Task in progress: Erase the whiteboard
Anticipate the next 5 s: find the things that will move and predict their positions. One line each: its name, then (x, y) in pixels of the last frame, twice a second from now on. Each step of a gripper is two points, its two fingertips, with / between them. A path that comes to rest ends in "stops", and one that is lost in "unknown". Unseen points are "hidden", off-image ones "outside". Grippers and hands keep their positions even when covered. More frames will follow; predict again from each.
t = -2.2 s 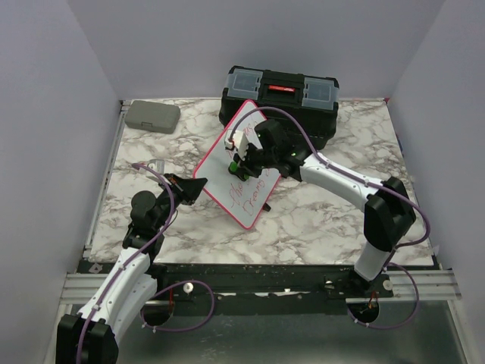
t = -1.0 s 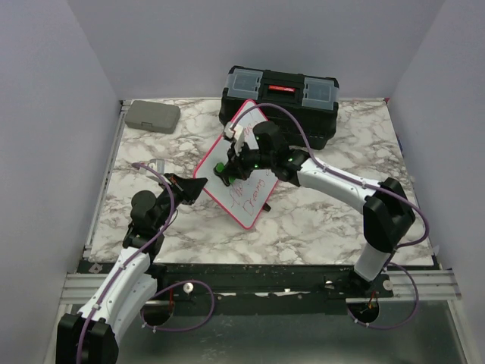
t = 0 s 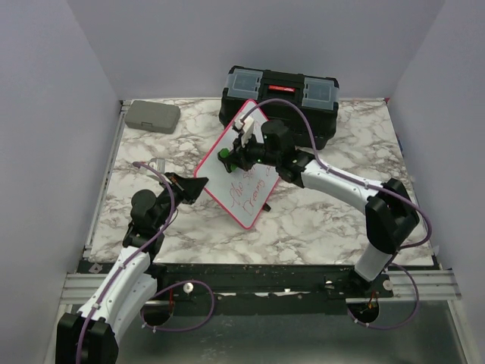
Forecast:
green and black eraser: (228, 160) (230, 163) (236, 143) (236, 150) (236, 157) (236, 164) (237, 167) (237, 171) (228, 159) (243, 168) (243, 173)
robot's right gripper: (226, 157)/(227, 156) (227, 162)/(227, 161) (233, 142)/(234, 141) (230, 161)/(230, 161) (235, 146)/(236, 146) (231, 159)/(231, 159) (234, 152)/(234, 152) (234, 170)/(234, 169) (228, 156)/(228, 155) (240, 168)/(241, 167) (243, 169)/(244, 169)

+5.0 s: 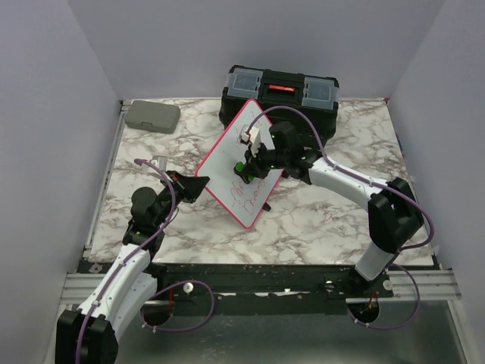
green and black eraser: (243, 173) (251, 168) (249, 169) (249, 165) (248, 165) (245, 161) (239, 151) (241, 155) (245, 165) (240, 152) (233, 164)
robot's right gripper: (243, 170)/(243, 169) (249, 167)/(249, 166) (248, 167)/(249, 166) (247, 162)/(247, 162) (244, 163)/(245, 163) (243, 159)/(243, 159) (236, 150)/(236, 150) (238, 154)/(239, 153) (242, 164)/(243, 164) (235, 147)/(235, 146) (235, 158)/(236, 158)

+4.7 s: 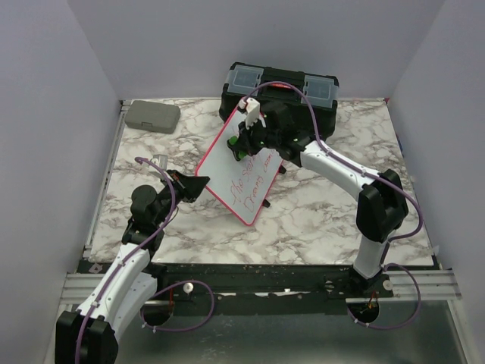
green and black eraser: (237, 147) (231, 165) (229, 152) (227, 156) (243, 141) (250, 138) (251, 140) (252, 145) (252, 152) (245, 157) (241, 159)
robot's left gripper: (208, 177)/(208, 177) (208, 177)/(208, 177) (208, 177)/(208, 177) (208, 176)/(209, 176) (205, 173)/(212, 172) (214, 180)/(221, 178) (214, 173)/(217, 172) (213, 174)/(213, 174) (217, 175)/(218, 175) stops
robot's right gripper: (236, 145)/(236, 145) (222, 171)/(223, 170) (232, 144)/(233, 144) (220, 157)/(221, 156) (241, 137)/(242, 136) (248, 137)/(248, 136) (249, 137)/(249, 137) (250, 138)/(250, 137) (254, 152)/(254, 152) (244, 157)/(244, 157) (245, 150)/(245, 149)

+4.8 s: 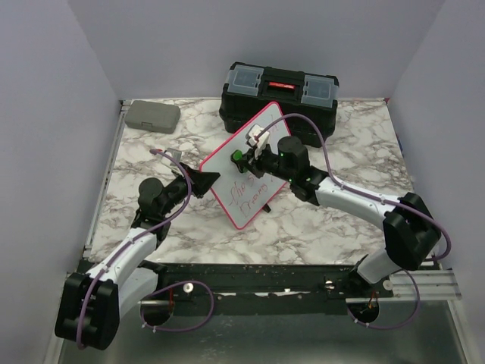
green and black eraser: (240, 161) (242, 157) (243, 153) (256, 141) (243, 154) (250, 137) (253, 145) (250, 143) (244, 145) (240, 154) (246, 153)
robot's right gripper: (240, 157)/(240, 157) (253, 139)/(253, 139) (241, 151)/(242, 150) (254, 138)/(254, 138) (243, 150)/(243, 149) (252, 139)/(253, 138) (250, 135)/(251, 134) (249, 148)/(249, 147) (246, 139)/(246, 138) (238, 152)/(239, 152) (249, 149)/(250, 149)

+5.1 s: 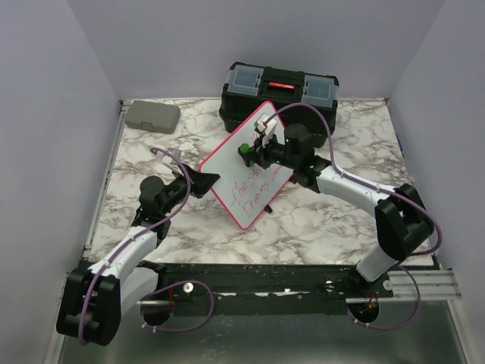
green and black eraser: (246, 155) (248, 144) (249, 147) (249, 138) (257, 142) (253, 144) (259, 141) (255, 145) (254, 141) (253, 147) (262, 139)
robot's right gripper: (245, 153)/(245, 152) (248, 141)/(248, 141) (251, 151)/(251, 150) (248, 132)/(248, 131) (253, 143)/(253, 142) (252, 138)/(252, 138) (257, 144)/(257, 143) (252, 139)/(252, 139) (253, 140)/(253, 139) (252, 143)/(252, 142) (261, 138)/(261, 138)

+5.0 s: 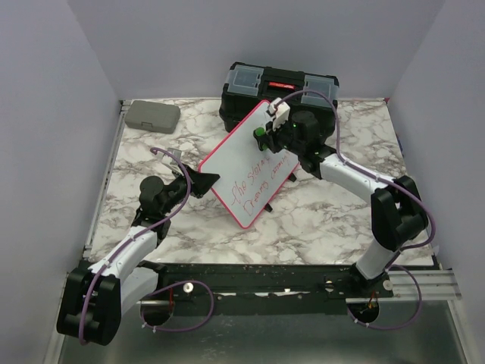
green and black eraser: (262, 139) (253, 144) (258, 134) (243, 155) (259, 135) (256, 142) (260, 127) (262, 129) (264, 131) (262, 139) (255, 130)
robot's right gripper: (261, 136)/(261, 136) (251, 142)/(251, 141) (258, 132)/(258, 131) (241, 153)/(242, 153) (262, 132)/(262, 132) (251, 141)/(251, 141) (260, 128)/(261, 128) (255, 139)/(255, 139) (261, 128)/(262, 127) (259, 143)/(259, 143) (263, 128)/(263, 127)

